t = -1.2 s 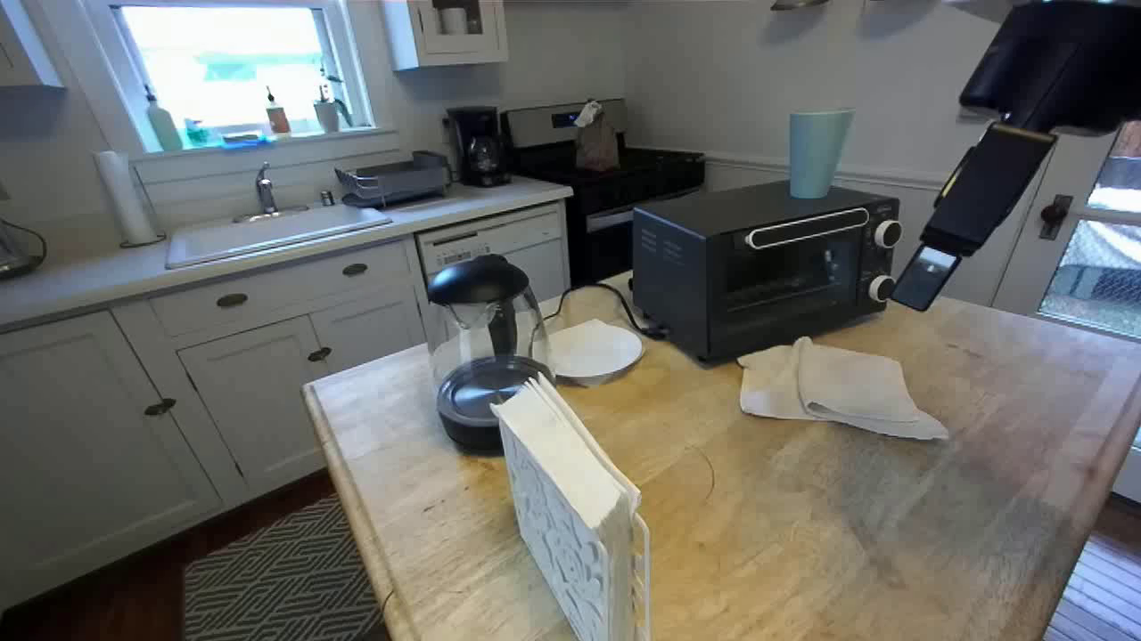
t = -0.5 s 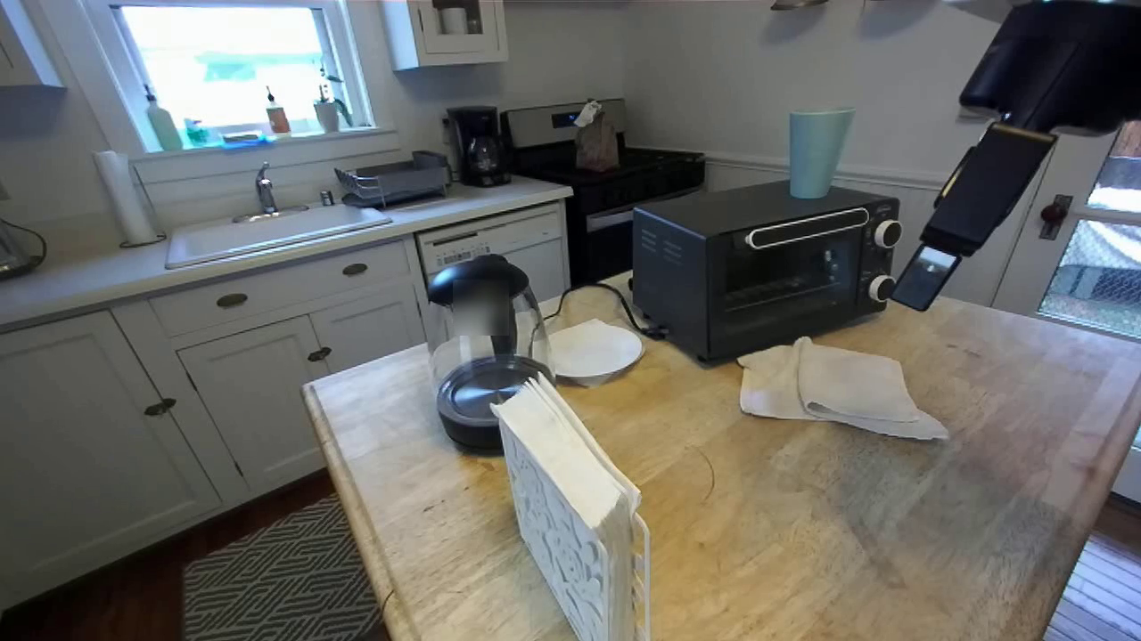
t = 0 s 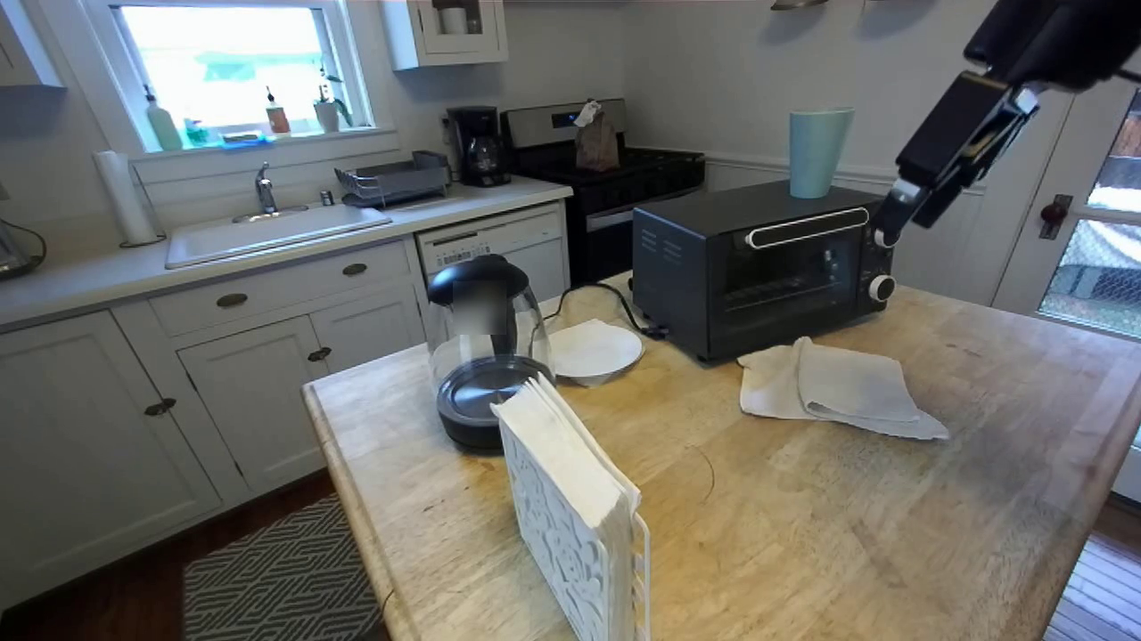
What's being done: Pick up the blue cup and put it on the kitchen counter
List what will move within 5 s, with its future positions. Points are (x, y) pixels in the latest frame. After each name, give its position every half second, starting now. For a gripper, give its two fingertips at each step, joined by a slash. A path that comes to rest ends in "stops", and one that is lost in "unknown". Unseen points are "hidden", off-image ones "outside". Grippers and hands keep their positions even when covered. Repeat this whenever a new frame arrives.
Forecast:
light blue cup: (818, 151) (818, 151) (818, 151) (818, 151) (818, 151) (818, 151) (818, 151) (819, 151) (820, 150) (828, 147) (859, 136)
gripper: (918, 220)/(884, 226) (968, 71)/(912, 66) (962, 55)/(892, 51) (985, 56)/(910, 50) (958, 65)/(888, 52) (948, 87)/(880, 77) (928, 105)/(862, 97) (902, 109)/(842, 102) (864, 128)/(837, 125) (858, 128)/(854, 128) (893, 103)/(889, 103)

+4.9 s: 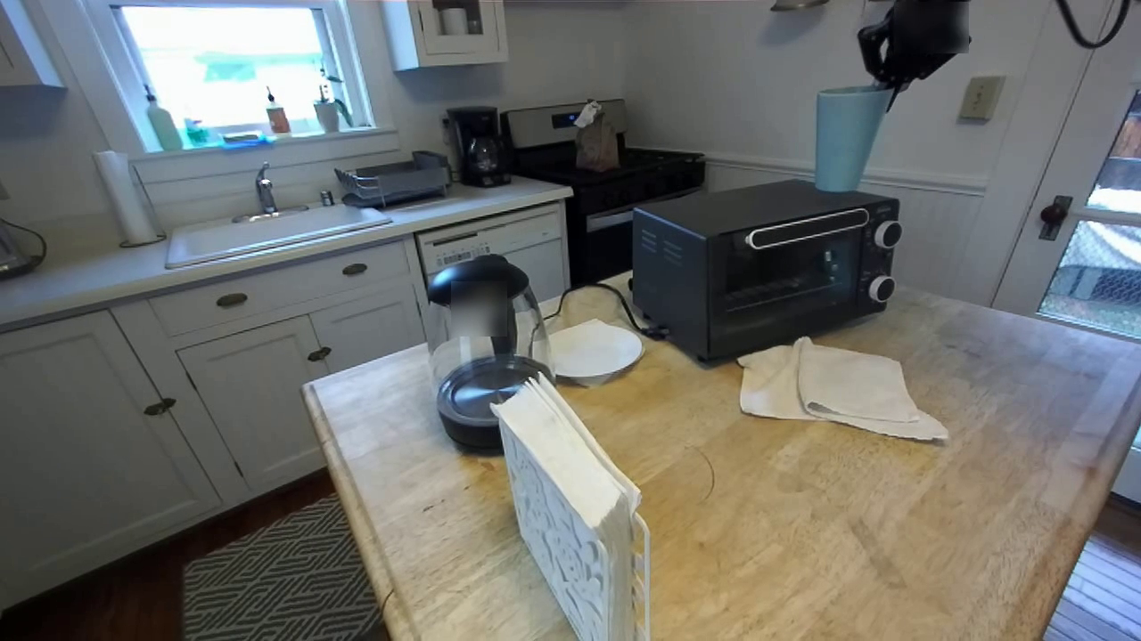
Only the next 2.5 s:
light blue cup: (849, 137) (915, 137) (1027, 168) (1085, 223) (1051, 247) (1018, 270)
gripper: (881, 109)/(878, 109) (932, 97)/(929, 96) (1114, 137)/(1110, 137) (1124, 213)/(1120, 213) (1071, 248)/(1067, 247) (1048, 257)/(1044, 257)

